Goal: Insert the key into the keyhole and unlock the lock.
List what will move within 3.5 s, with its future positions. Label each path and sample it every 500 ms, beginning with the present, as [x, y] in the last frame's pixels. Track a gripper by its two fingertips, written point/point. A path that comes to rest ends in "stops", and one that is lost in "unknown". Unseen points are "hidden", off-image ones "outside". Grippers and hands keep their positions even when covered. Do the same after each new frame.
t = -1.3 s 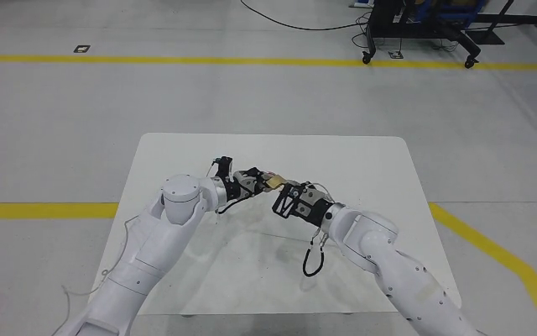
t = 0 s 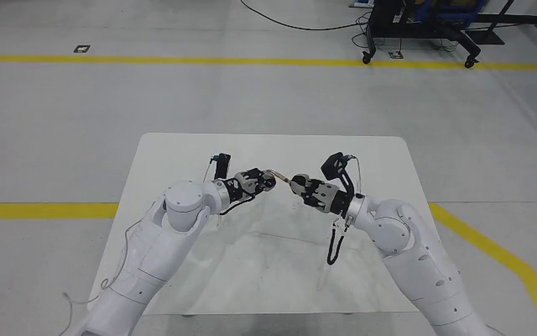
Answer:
brass padlock: [276, 176] [278, 176] [281, 177] [285, 178] [289, 179] [295, 187] [302, 205] [309, 211]
small metal key: [289, 182] [289, 183] [291, 183] [296, 185] [302, 186] [308, 193] [315, 210] [320, 216]
robot's left gripper: [274, 175]/[274, 174] [275, 175]/[275, 175] [275, 175]/[275, 175] [278, 179]/[278, 179] [280, 180]/[280, 180] [270, 195]/[283, 166] stops
robot's right gripper: [289, 183]/[289, 183] [293, 179]/[294, 179] [291, 191]/[305, 176] [278, 198]/[295, 176] [284, 183]/[285, 182] [310, 185]/[310, 184] [308, 210]/[309, 209] [304, 206]/[326, 190]

